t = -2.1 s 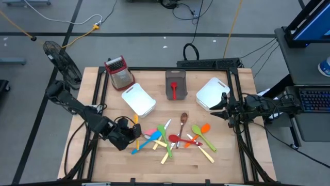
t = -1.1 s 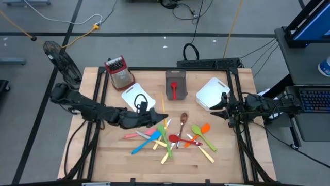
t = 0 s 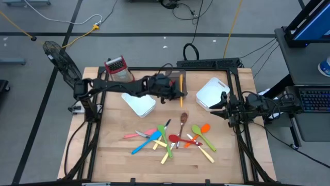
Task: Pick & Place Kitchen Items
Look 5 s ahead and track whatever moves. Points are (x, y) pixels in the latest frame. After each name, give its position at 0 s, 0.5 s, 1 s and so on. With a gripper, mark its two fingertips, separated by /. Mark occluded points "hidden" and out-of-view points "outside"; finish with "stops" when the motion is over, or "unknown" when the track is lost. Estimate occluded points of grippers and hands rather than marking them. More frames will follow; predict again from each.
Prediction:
yellow silicone spatula: (181, 90) (177, 87) (175, 86) (173, 78) (178, 84) (177, 84) (176, 85) (176, 86) (179, 85) stops
robot's left gripper: (183, 94)/(184, 94) (180, 91)/(181, 91) (178, 91)/(178, 90) (176, 83)/(177, 82) (179, 87)/(180, 86) (177, 87)/(177, 87) (175, 91)/(175, 91) (177, 92)/(178, 91) (179, 89)/(181, 88) stops

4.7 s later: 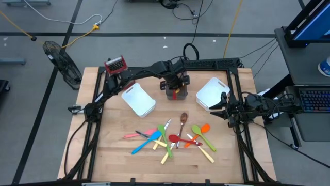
robot's left gripper: (179, 89)/(181, 88) (177, 90)/(183, 89) (179, 88)/(185, 88) (180, 95)/(187, 98) (181, 100)/(187, 104) (169, 107)/(176, 112) (157, 112)/(163, 118) (150, 118)/(155, 125) (146, 123)/(150, 130) (139, 124)/(144, 130) (134, 123)/(139, 128)

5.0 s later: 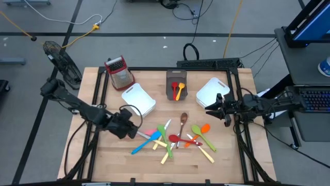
robot's left gripper: (134, 123)/(139, 128) (130, 116)/(134, 121) (125, 112)/(128, 117) (124, 112)/(126, 116) (126, 112)/(128, 117) (129, 116)/(128, 123) (128, 118)/(126, 125) (128, 128)/(125, 134) (129, 127)/(126, 132) (129, 126)/(126, 132) (127, 122)/(121, 127)
robot's right gripper: (206, 112)/(205, 109) (201, 111)/(200, 108) (194, 113)/(192, 110) (189, 116)/(188, 112) (189, 116)/(188, 112) (188, 116)/(187, 112) (180, 122)/(179, 118) (170, 125)/(170, 121) (170, 126)/(170, 123) (170, 127)/(170, 123) (178, 119)/(178, 115)

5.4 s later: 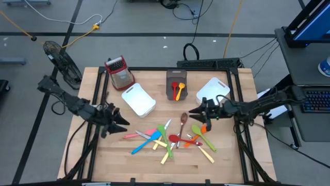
robot's left gripper: (131, 125)/(128, 131) (139, 135)/(139, 142) (151, 138)/(149, 146) (153, 136)/(155, 142) (149, 139)/(152, 145) (145, 138)/(149, 144) (145, 144)/(149, 149) (143, 145)/(146, 152) (143, 145)/(147, 151) (141, 141)/(146, 147) (143, 142)/(147, 148)
robot's right gripper: (189, 116)/(189, 112) (200, 113)/(199, 110) (206, 114)/(205, 111) stops

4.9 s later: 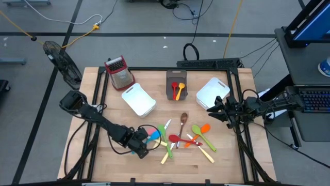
blue silicone spoon: (147, 142) (147, 142) (147, 143) (148, 144) (154, 140) (166, 123) (174, 103) (182, 89) (187, 82) (184, 82) (180, 83)
robot's left gripper: (142, 141)/(146, 148) (144, 144)/(148, 150) (145, 147)/(146, 147) (145, 149)/(146, 149) (153, 144)/(154, 145) (168, 129)/(168, 129) (175, 105)/(175, 105) (186, 92)/(187, 92) (190, 84)/(190, 84) (185, 85)/(185, 85) (179, 88)/(180, 87)

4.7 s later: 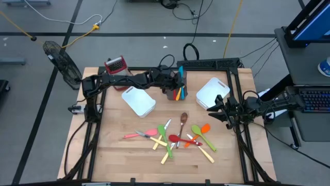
blue silicone spoon: (181, 82) (179, 84) (176, 86) (175, 87) (174, 87) (176, 88) stops
robot's left gripper: (184, 85)/(184, 84) (179, 88)/(179, 88) (179, 89)/(180, 89) (177, 92)/(177, 92) (176, 89)/(177, 87) (175, 89)/(178, 86) (184, 90)/(187, 89) (187, 112)/(190, 112) (189, 120)/(191, 122) (189, 122)/(190, 125) (174, 121)/(174, 124)
robot's right gripper: (208, 114)/(207, 110) (208, 114)/(207, 110) (208, 114)/(207, 110) (208, 114)/(207, 110) (208, 114)/(207, 110) (208, 114)/(207, 110) (208, 114)/(207, 110) (208, 114)/(207, 110) (207, 115)/(206, 112) (207, 117)/(206, 114) (205, 119)/(203, 116)

